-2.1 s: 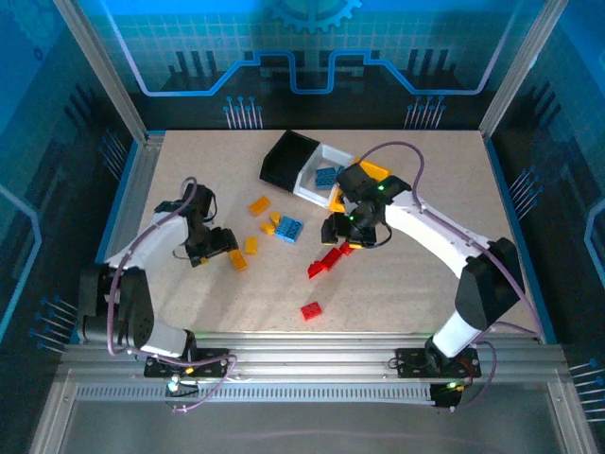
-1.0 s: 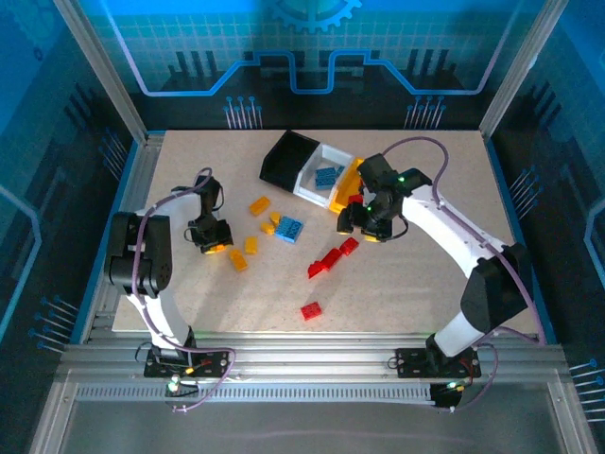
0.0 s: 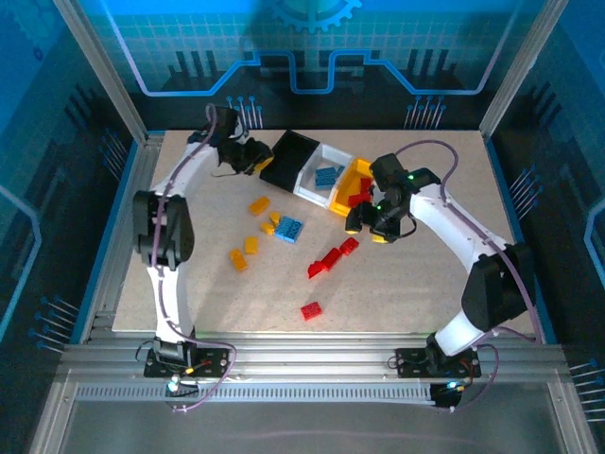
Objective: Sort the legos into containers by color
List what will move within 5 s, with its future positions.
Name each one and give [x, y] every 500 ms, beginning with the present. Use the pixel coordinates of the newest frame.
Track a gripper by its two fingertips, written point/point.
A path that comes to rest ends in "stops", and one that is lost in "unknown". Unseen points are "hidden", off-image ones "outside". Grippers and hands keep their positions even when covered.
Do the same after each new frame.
small yellow lego brick: [266, 161] [278, 159] [291, 158] [296, 157] stops
long yellow lego brick: [237, 259] [237, 259] [237, 259] [237, 259] [237, 259] [237, 259] [237, 259] [237, 260] [233, 261] [238, 243] [262, 182]
robot's left gripper: [264, 166]/[270, 159] [289, 158]/[295, 149] [290, 160]/[298, 149] [281, 166]/[291, 156] [249, 206]/[264, 198] [227, 250]/[246, 242] [229, 261]/[247, 254] [229, 270]/[247, 265] [230, 271]/[241, 268] [234, 258]/[244, 255] [269, 180]/[278, 176]
robot's right gripper: [351, 231]/[372, 238] [361, 236]/[382, 244] [364, 234]/[385, 243] [363, 243]/[384, 252] [348, 261]/[369, 268] [335, 271]/[357, 275] [333, 273]/[356, 277] [333, 272]/[355, 275] [331, 269]/[353, 272] [332, 263]/[354, 266] [353, 248]/[375, 255]

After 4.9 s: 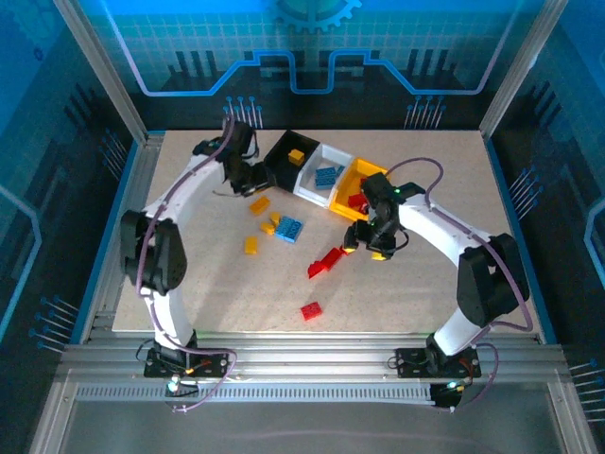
long yellow lego brick: [258, 184] [279, 170] [292, 162] stops
yellow lego brick: [251, 245] [251, 245] [251, 245] [251, 245] [251, 245] [251, 245] [251, 246] [254, 233] [270, 178] [291, 158] [295, 152]
robot's left gripper: [261, 191]/[271, 187] [288, 160]/[298, 155] [286, 166]/[301, 156] [250, 193]/[280, 184] [236, 244]/[267, 242] [241, 249]/[264, 246] [246, 248]/[257, 247] [247, 243]/[257, 242] [270, 165]/[278, 160] [291, 158]/[296, 152] [290, 157]/[298, 147]
robot's right gripper: [350, 250]/[371, 256] [367, 237]/[388, 246] [369, 236]/[390, 245] [354, 243]/[375, 251] [343, 249]/[365, 255] [347, 251]/[369, 257] [347, 251]/[369, 257] [346, 251]/[368, 257] [347, 250]/[369, 256] [355, 246]/[377, 253] [358, 245]/[379, 252]

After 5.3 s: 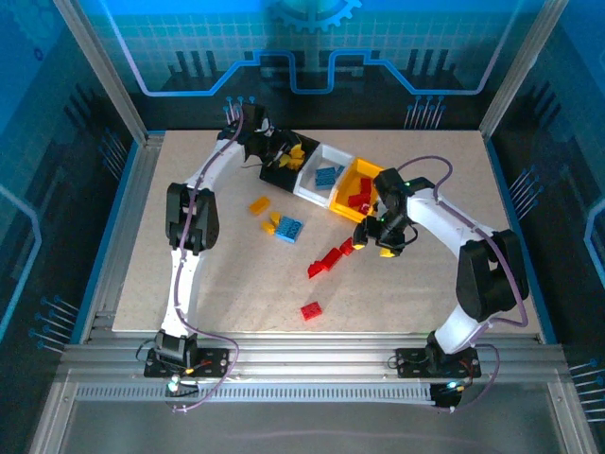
red lego brick: [349, 246] [349, 246] [349, 246] [348, 246] [347, 247] [348, 236] [350, 198] [361, 188] hidden [361, 196] [361, 196]
robot's left gripper: [289, 158]/[298, 147] [280, 156]/[295, 142] [251, 188]/[277, 175] [225, 213]/[254, 203] [223, 222]/[252, 212] [224, 221]/[252, 211] [227, 233]/[254, 219] [246, 248]/[275, 238] [247, 253]/[276, 243] [244, 253]/[274, 243] [233, 256]/[262, 245]
robot's right gripper: [358, 247]/[380, 253] [353, 241]/[373, 253] [343, 228]/[363, 241] [341, 238]/[360, 249] [342, 243]/[355, 251] [347, 243]/[355, 249] [346, 195]/[355, 199] [364, 174]/[372, 179] [355, 183]/[370, 191] [311, 224]/[329, 219] [316, 312]/[312, 288]

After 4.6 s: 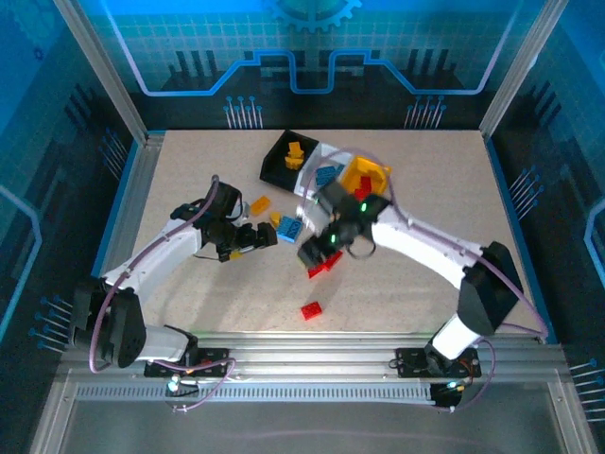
square red lego brick: [311, 310] [311, 310] [310, 309] [309, 298] [308, 254] [324, 233] [341, 212] [351, 200] [351, 200] [351, 200] hidden
long red lego brick: [331, 258] hidden hidden hidden [331, 258] [331, 258] [331, 258] [331, 258] [330, 258] [329, 258] [325, 235]
robot's left gripper: [243, 254]/[272, 244] [232, 257]/[261, 246] [224, 257]/[253, 245] [221, 258]/[250, 246] [222, 258]/[250, 246] [223, 259]/[251, 246] [225, 259]/[253, 246] stops
robot's right gripper: [304, 259]/[319, 246] [315, 317]/[309, 294] [312, 321]/[302, 300] [310, 311]/[306, 301] [306, 236]/[309, 228] [352, 175]/[360, 179] [357, 180]/[371, 188] [315, 246]/[317, 228] [332, 263]/[322, 246] [331, 265]/[321, 249] [325, 257]/[322, 250]

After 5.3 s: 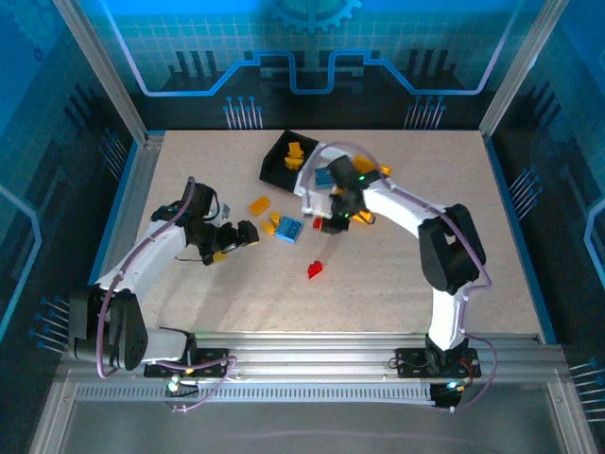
long red lego brick: [323, 221] [364, 174] [368, 184] [371, 186] [372, 186] [372, 186] [372, 186] [372, 186] hidden hidden [372, 186]
sloped red lego brick: [315, 269] [315, 269] [315, 269] [315, 269] [315, 269] [314, 270] hidden [323, 238] stops
robot's right gripper: [322, 229]/[323, 222] [368, 170]/[374, 172] [366, 169]/[379, 178] [321, 197]/[330, 185] [314, 276]/[306, 259] [313, 284]/[305, 269] [315, 281]/[310, 266] [325, 257]/[323, 240] [327, 248]/[328, 228] [322, 247]/[327, 221] [322, 242]/[325, 231]

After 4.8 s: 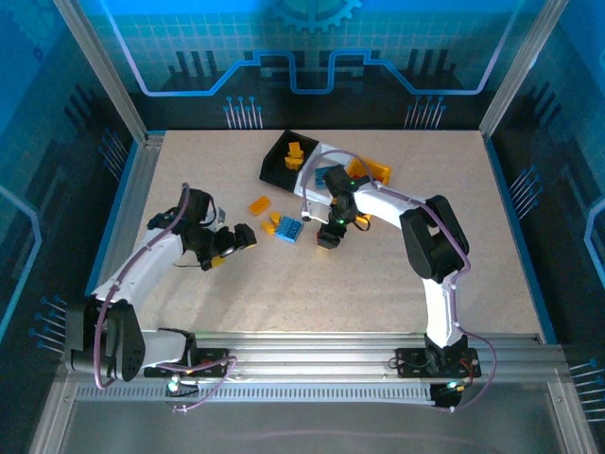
long yellow lego brick: [259, 205] [259, 205] [259, 205] [259, 205] [259, 205] [259, 205] [259, 205] [257, 204] [253, 206] [252, 190] [274, 167]
sloped red lego brick: [323, 236] [322, 237] [350, 197] [357, 188] stops
robot's left gripper: [225, 259]/[252, 244] [225, 259]/[252, 244] [226, 259]/[253, 243] [227, 254]/[254, 238] [224, 239]/[252, 224] [239, 200]/[268, 197] [246, 205]/[270, 205] [249, 208]/[266, 208] [250, 211]/[260, 211] [251, 203]/[260, 201] [275, 160]/[282, 156]
robot's right gripper: [321, 244]/[325, 228] [322, 240]/[324, 233] [344, 203]/[348, 197] [355, 189]/[378, 176] [373, 136]/[402, 144] [363, 184]/[391, 191] [365, 201]/[392, 208] [364, 202]/[390, 209] [363, 206]/[388, 213] [362, 206]/[387, 214] [346, 219]/[376, 221]

